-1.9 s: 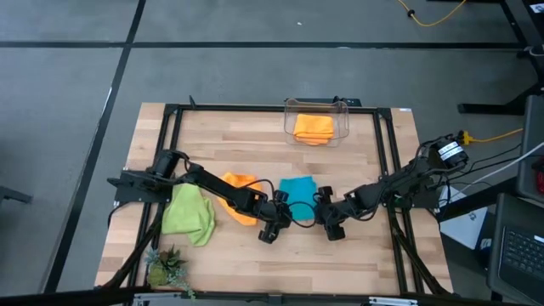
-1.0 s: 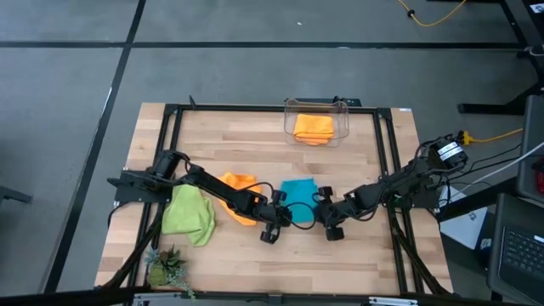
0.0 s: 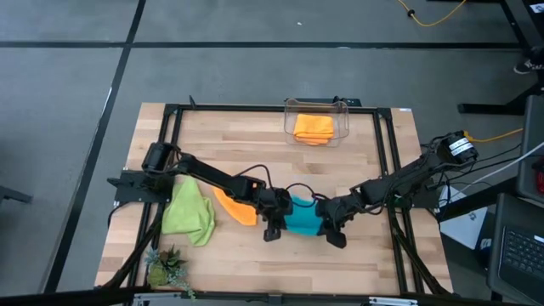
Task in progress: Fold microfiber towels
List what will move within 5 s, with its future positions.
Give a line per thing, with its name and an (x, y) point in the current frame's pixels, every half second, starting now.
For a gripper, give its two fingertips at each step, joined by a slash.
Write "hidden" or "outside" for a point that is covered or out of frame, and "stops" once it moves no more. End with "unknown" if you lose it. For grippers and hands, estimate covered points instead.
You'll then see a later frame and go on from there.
teal microfiber towel: (303, 215) (305, 224) (310, 212) (310, 225) (309, 224) (306, 213) (304, 206) (303, 204) (302, 202) stops
robot's left gripper: (286, 229)/(286, 229) (289, 232)/(289, 232) (295, 210)/(295, 210) (292, 217)/(292, 219) (301, 214)/(300, 218) (297, 218)/(296, 223) (295, 221)/(295, 225) (295, 216)/(294, 221) (296, 195)/(296, 200) (295, 200)/(295, 205) (298, 205)/(297, 210)
robot's right gripper: (319, 236)/(319, 235) (321, 246)/(321, 245) (321, 235)/(321, 235) (326, 241)/(326, 240) (323, 241)/(323, 240) (318, 225)/(318, 225) (320, 201)/(320, 201) (318, 201)/(319, 198) (316, 201)/(318, 197) (313, 188)/(315, 185) (304, 183)/(307, 180)

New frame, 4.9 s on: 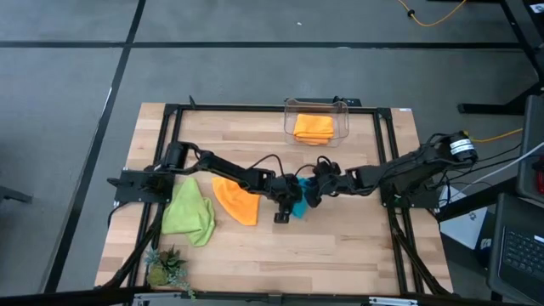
teal microfiber towel: (300, 198) (299, 201) (307, 206) (312, 209) (312, 209) (310, 209) (308, 208) (305, 206) (302, 205) stops
robot's right gripper: (305, 183)/(308, 181) (302, 184)/(305, 181) (307, 165)/(310, 162) (338, 188)/(340, 184) (335, 220)/(337, 216) (330, 223)/(331, 219) (321, 214)/(323, 210) (315, 209)/(316, 205) (306, 203)/(308, 199) (301, 206)/(302, 202) (302, 206)/(304, 202)

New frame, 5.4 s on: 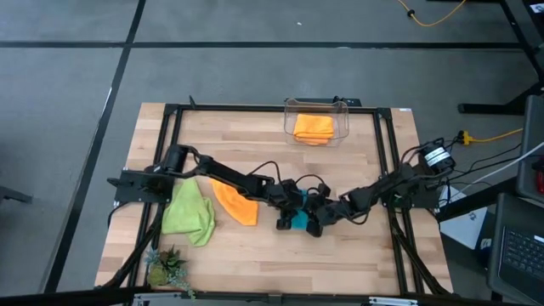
teal microfiber towel: (298, 209) (295, 209) (293, 209) (292, 209) (291, 209) (290, 207) (289, 206) (287, 208) (286, 210) (286, 209) (288, 206)
robot's left gripper: (301, 210)/(301, 214) (290, 209)/(290, 214) (284, 213)/(284, 218) (282, 213)/(282, 218) (285, 213)/(285, 218) (285, 213)/(285, 217) (279, 204)/(279, 209) (268, 194)/(268, 199) (279, 195)/(280, 200) (282, 200)/(282, 204) (283, 193)/(284, 196)
robot's right gripper: (303, 211)/(305, 207) (300, 211)/(301, 207) (296, 211)/(297, 206) (295, 209)/(295, 204) (288, 210)/(289, 205) (289, 206)/(290, 201) (290, 202)/(292, 198) (291, 216)/(292, 212) (279, 223)/(280, 219) (284, 220)/(285, 215) (280, 223)/(281, 218)

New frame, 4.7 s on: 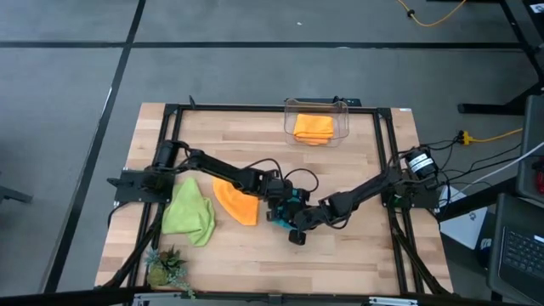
robot's left gripper: (283, 197)/(283, 200) (284, 193)/(284, 196) (284, 185)/(284, 190) (272, 171)/(273, 177) (253, 154)/(254, 160) (254, 175)/(255, 181) (271, 188)/(272, 193) (272, 186)/(273, 191) (269, 190)/(271, 195) stops
robot's right gripper: (283, 219)/(283, 215) (282, 223)/(283, 219) (281, 224)/(282, 219) (287, 214)/(288, 209) (315, 190)/(316, 185) (326, 199)/(327, 195) (314, 202)/(314, 197) (312, 201)/(309, 187) (304, 201)/(297, 192) (300, 207)/(292, 200) (300, 212)/(291, 206)

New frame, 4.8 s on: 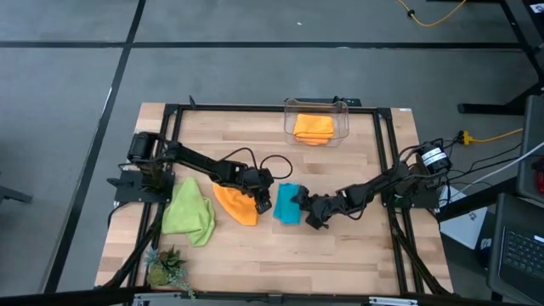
teal microfiber towel: (287, 203) (285, 204) (284, 205) (284, 206) (284, 206) (284, 201) (284, 197) (284, 192) (302, 155) (320, 119) (323, 112)
robot's left gripper: (268, 194)/(270, 198) (269, 194)/(271, 198) (271, 197)/(272, 201) (277, 201)/(278, 206) (277, 200)/(278, 205) (277, 200)/(278, 204) (278, 200)/(280, 204) (265, 184)/(267, 189) (261, 167)/(263, 172) (272, 178)/(273, 183) (288, 187)/(289, 192)
robot's right gripper: (300, 212)/(292, 206) (296, 213)/(288, 206) (292, 211)/(283, 204) (291, 210)/(283, 202) (291, 211)/(283, 203) (288, 210)/(284, 205) (286, 206)/(286, 205) (288, 196)/(288, 195) (302, 160)/(303, 159) (324, 114)/(324, 113) (327, 111)/(328, 111)

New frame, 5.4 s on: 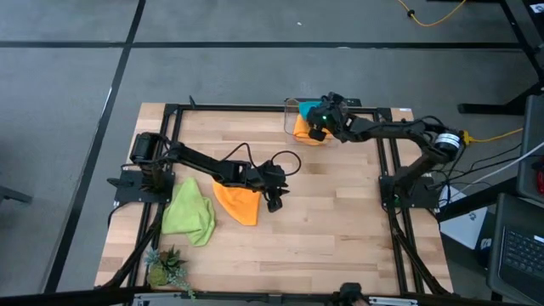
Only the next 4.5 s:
teal microfiber towel: (314, 111) (311, 114) (309, 117) (311, 120) (309, 122) (308, 122) (309, 127) stops
robot's right gripper: (317, 109)/(317, 108) (313, 120)/(316, 114) (309, 131)/(311, 120) (314, 107)/(318, 97) (306, 124)/(308, 114) (306, 123)/(308, 113) (303, 131)/(309, 123) (306, 136)/(312, 129) (306, 136)/(313, 130) (303, 128)/(310, 122)

